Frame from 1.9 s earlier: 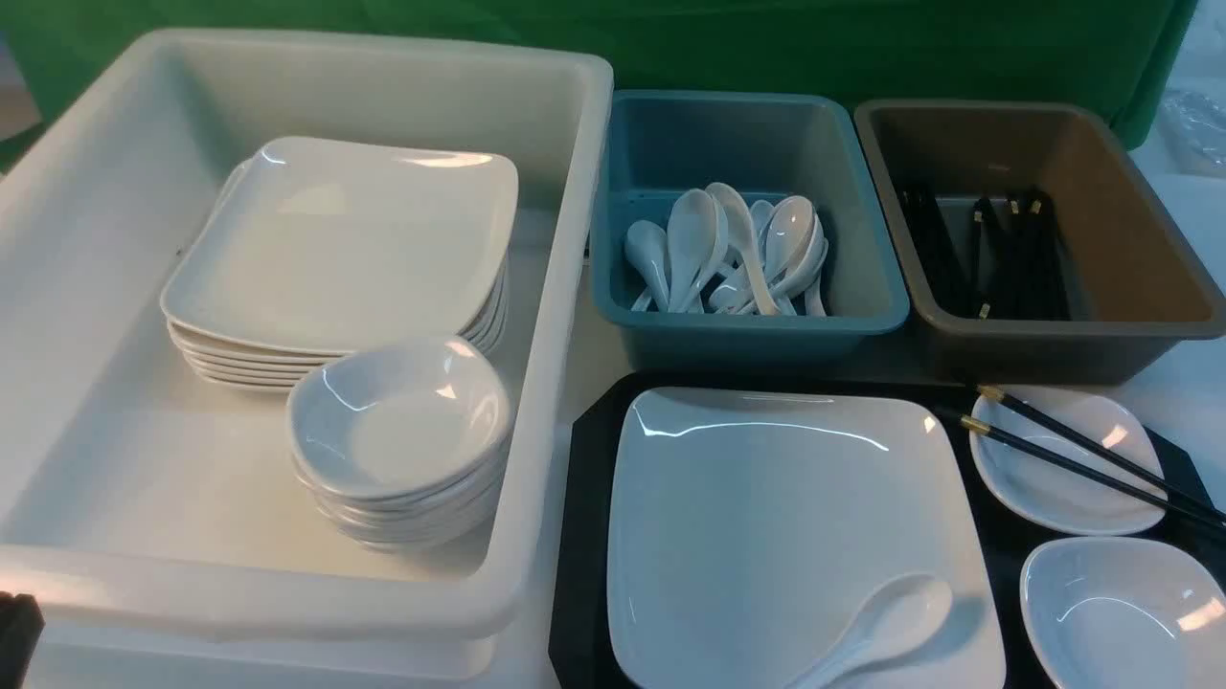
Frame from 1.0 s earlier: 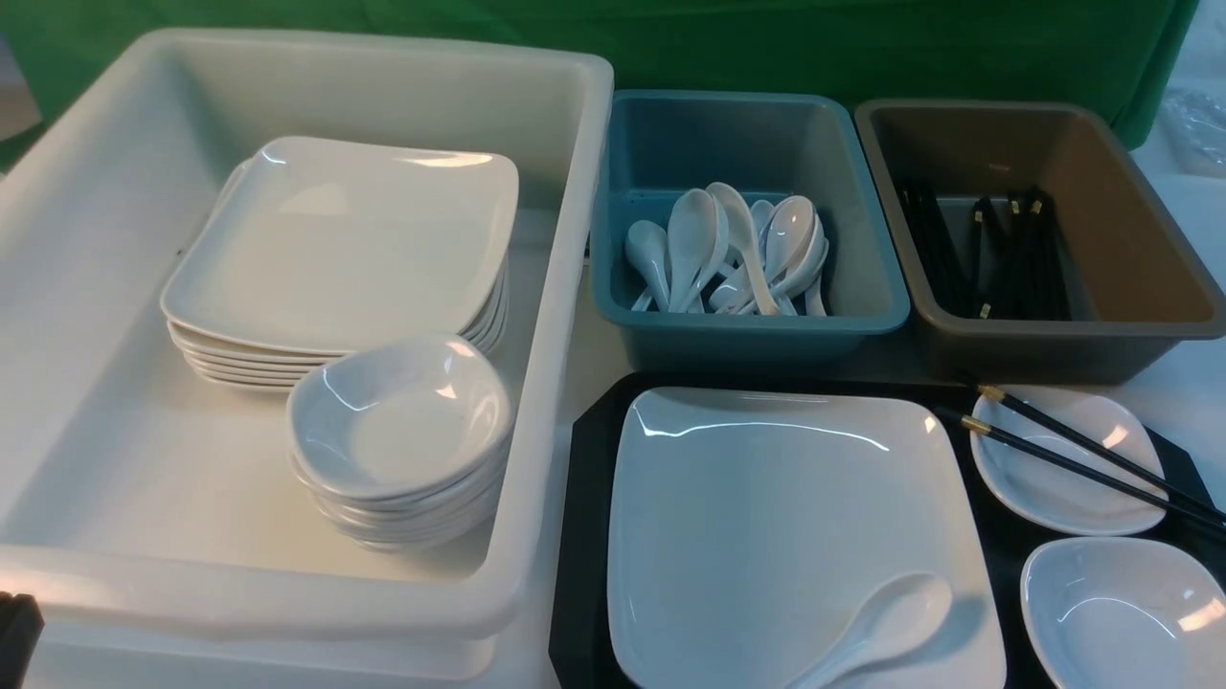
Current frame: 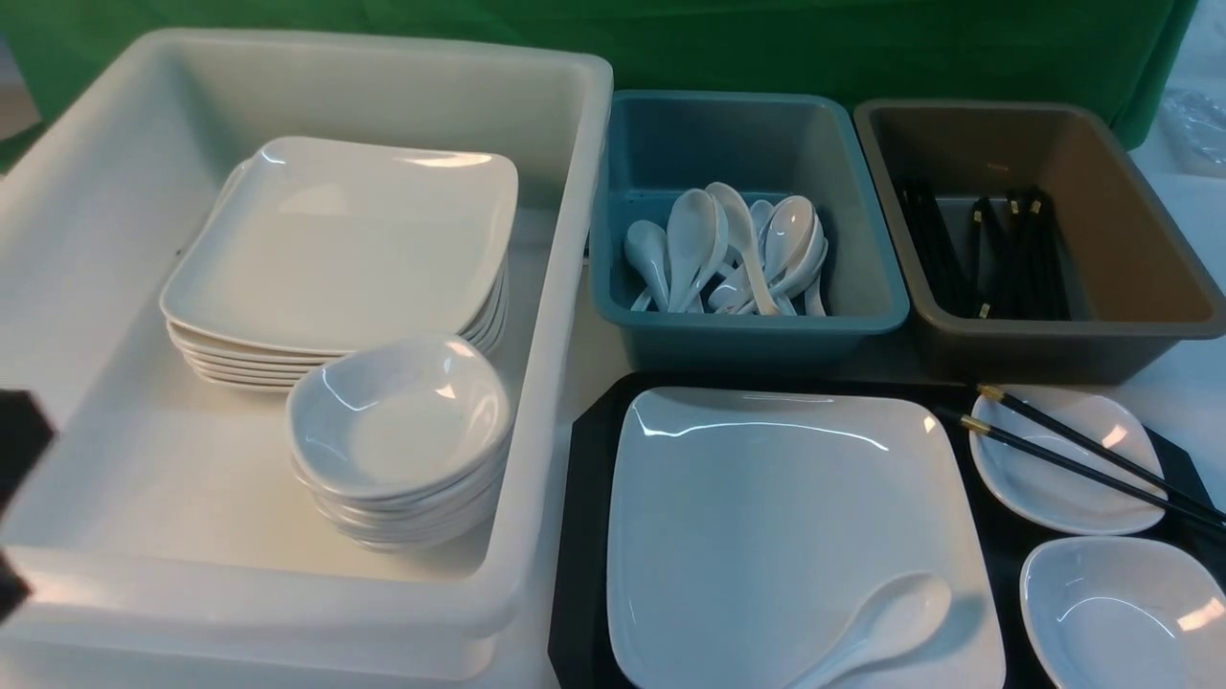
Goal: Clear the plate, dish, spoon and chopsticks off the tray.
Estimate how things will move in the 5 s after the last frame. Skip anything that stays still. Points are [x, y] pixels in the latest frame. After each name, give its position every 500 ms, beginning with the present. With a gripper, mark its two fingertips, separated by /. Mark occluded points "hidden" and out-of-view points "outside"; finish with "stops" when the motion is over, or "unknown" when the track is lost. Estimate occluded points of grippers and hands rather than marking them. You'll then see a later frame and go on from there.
black chopstick with gold end: [1109, 457] [1109, 457] [1109, 457] [1109, 457] [1109, 457] [1109, 457] [1109, 457] [1109, 458] [1106, 459] [1091, 409] [1045, 204]
black chopstick with gold end: [1096, 477] [1096, 477] [1096, 477] [1096, 477] [1096, 477] [1096, 477] [1096, 477] [1096, 476] [1097, 472] [1092, 417] [1042, 207]
robot's left gripper: [27, 416]/[31, 416] [483, 507]/[486, 510] [496, 436]/[499, 438] [332, 426]/[335, 431] [259, 445]/[262, 450] [259, 445]/[262, 450] [259, 445]/[262, 450] [260, 447]/[263, 452] [262, 453]/[265, 458] [244, 368]/[248, 373] [209, 257]/[213, 261]
robot's right gripper: outside outside [1197, 544]/[1224, 541] [1061, 418]/[1094, 401] [1034, 475]/[1092, 442] [1029, 454]/[1087, 417] [1030, 456]/[1087, 419] [1020, 479]/[1076, 443] [1030, 481]/[1058, 462] [1024, 436]/[1035, 424] [997, 73]/[1014, 76]

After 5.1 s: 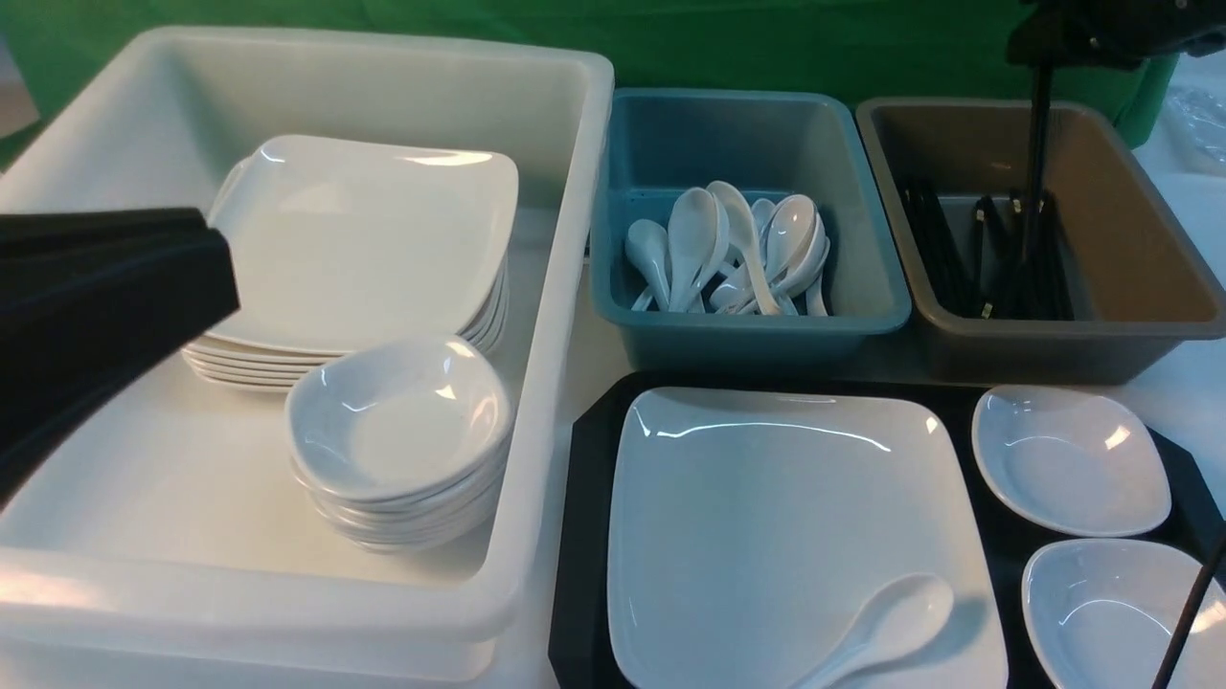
black chopstick with gold end: [1036, 163] [1025, 253] stops
black chopstick with gold end: [1033, 165] [1008, 256] stops
small white dish: [1130, 620] [1130, 620] [1130, 620] [1130, 620] [1130, 620] [837, 532] [544, 443] [374, 396] hidden [395, 406] [395, 406]
robot's left gripper: [210, 259]/[214, 263] [217, 274]/[221, 279] [228, 340]/[232, 345] [226, 339]/[230, 344] [229, 351]/[233, 356] [233, 388]/[237, 394] outside outside outside [132, 426]/[135, 430] [132, 413]/[136, 418]
robot's right gripper: [1003, 29]/[1018, 36] [1013, 96]/[1076, 121] [1033, 202]/[1052, 199] outside outside outside [472, 476]/[478, 460] [389, 479]/[396, 442] [540, 480]/[566, 373] [1067, 578]/[1114, 527] [1012, 555]/[1070, 508]

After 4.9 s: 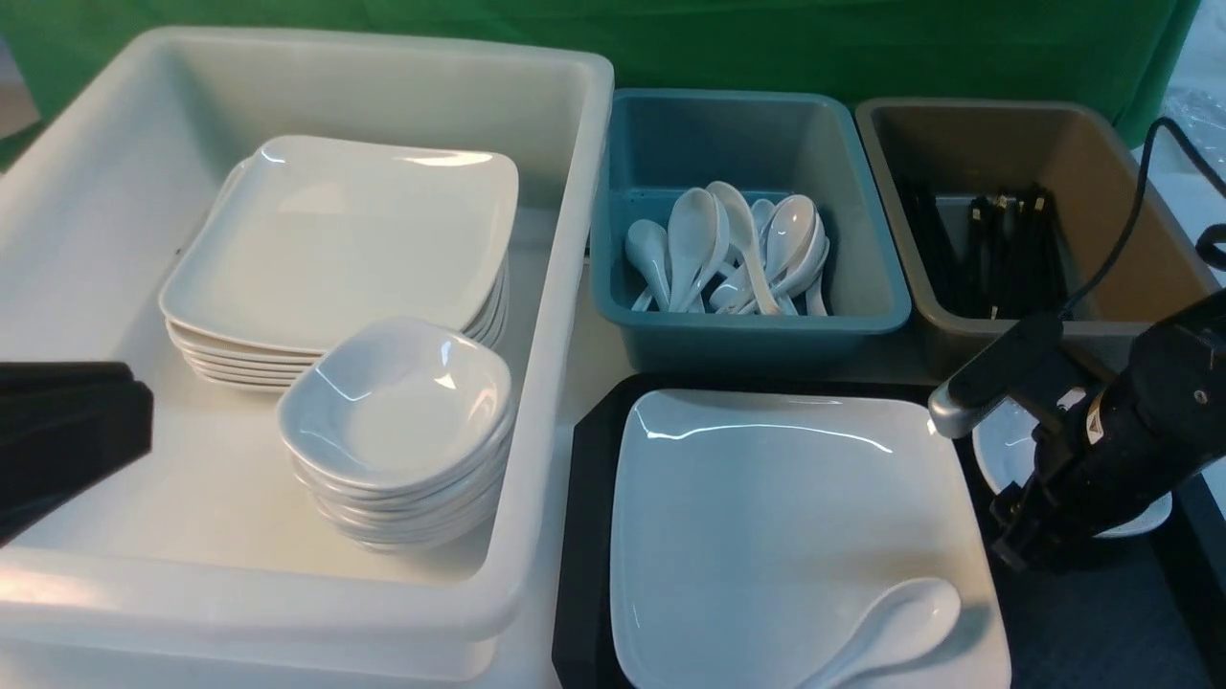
small white dish: [1073, 461] [1082, 455] [736, 422] [389, 389] stops
robot's left gripper: [131, 406]/[135, 410] [136, 420]/[140, 424] [52, 436]/[56, 439] outside outside [261, 568]/[264, 571] [620, 572]/[622, 575] [823, 612]/[852, 660] [800, 612]/[836, 675] [847, 640]/outside [827, 650]/outside
robot's right gripper: [1013, 558]/[1074, 509] [1018, 533]/[1037, 515] [815, 417]/[823, 407] [352, 459]/[359, 442] [438, 496]/[473, 398] [880, 328]/[892, 312] outside outside outside outside outside

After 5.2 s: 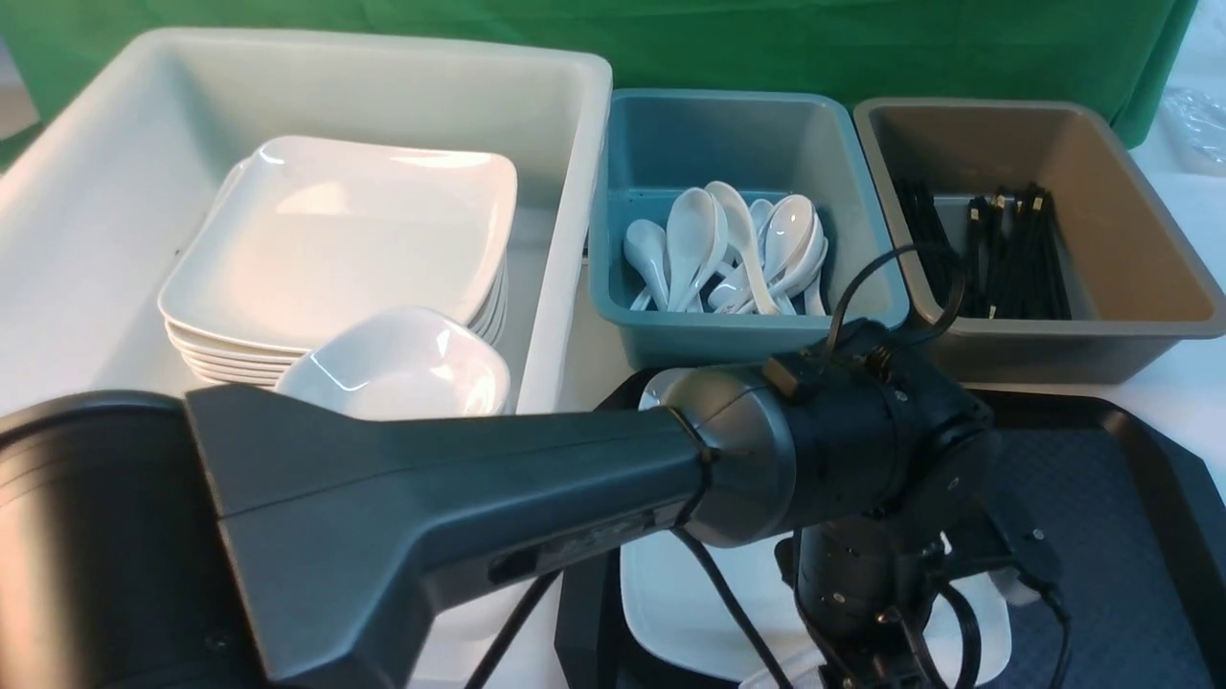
white soup spoon: [858, 647] [871, 643] [861, 644] [859, 643] [842, 623] [819, 436] [774, 154] [719, 262] stops
robot's left gripper: [835, 635]/outside [827, 591]/[854, 658] [841, 583]/[870, 648] [838, 599]/[870, 661] [822, 601]/[843, 647] [884, 476]/[895, 496] [750, 143]/[776, 163] [700, 197]/[735, 237] [653, 626]/[636, 677] [667, 589]/[640, 663] [670, 572]/[644, 635]

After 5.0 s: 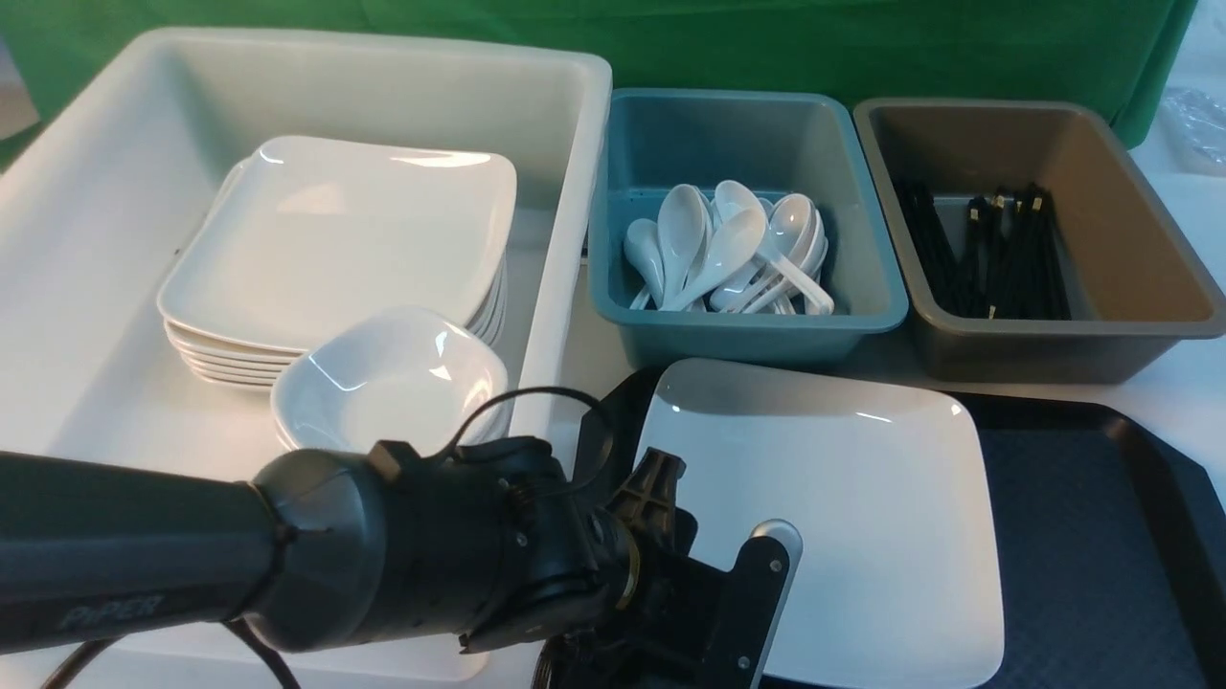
large white square plate: [812, 524] [816, 521] [838, 509] [929, 348] [488, 38] [280, 197] [299, 186] [326, 230] [331, 241] stops
robot's left gripper: [669, 569]/[644, 631] [655, 582]/[641, 618] [715, 603]/[713, 611] [774, 458]/[774, 468] [470, 146]/[474, 155] [310, 233]/[312, 238] [375, 236]/[378, 240] [408, 260]/[418, 272] [419, 241]/[458, 282] [456, 54]/[474, 64] [160, 210]/[161, 210]

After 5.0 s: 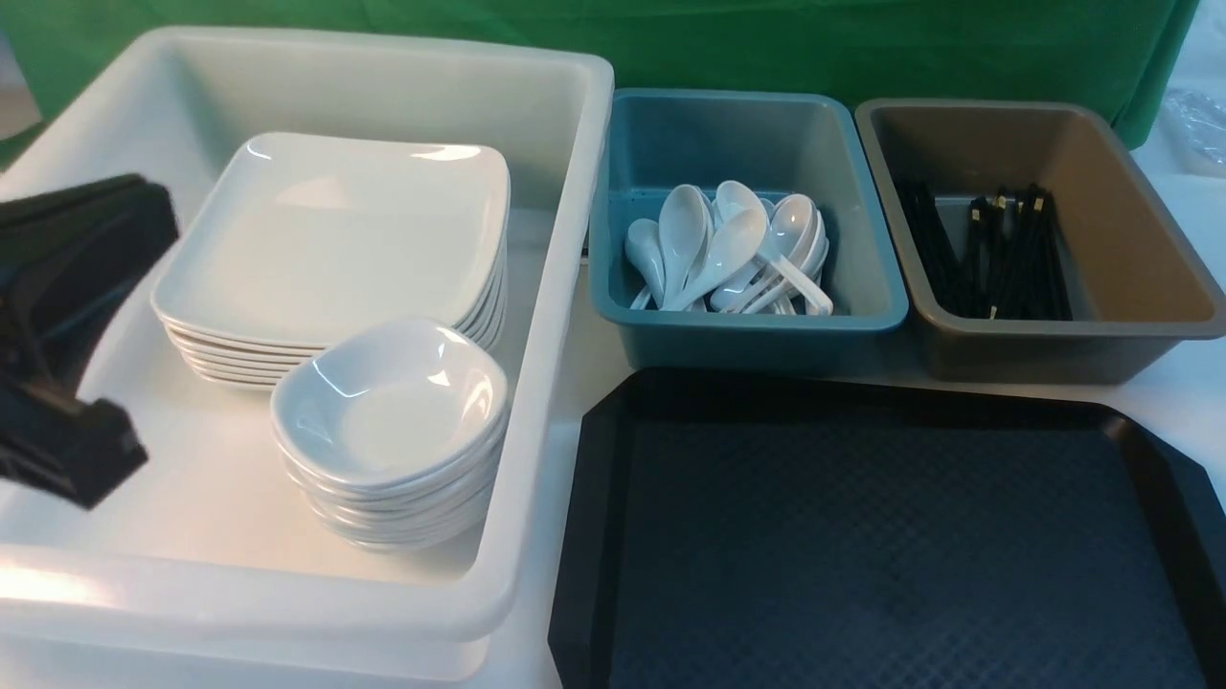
robot's left gripper: [160, 210]/[161, 210] [137, 299]/[139, 300] [138, 300]/[139, 301] [141, 305]/[142, 306] [143, 310]/[145, 310] [143, 310]/[145, 311] [43, 296]/[45, 297] outside outside stops

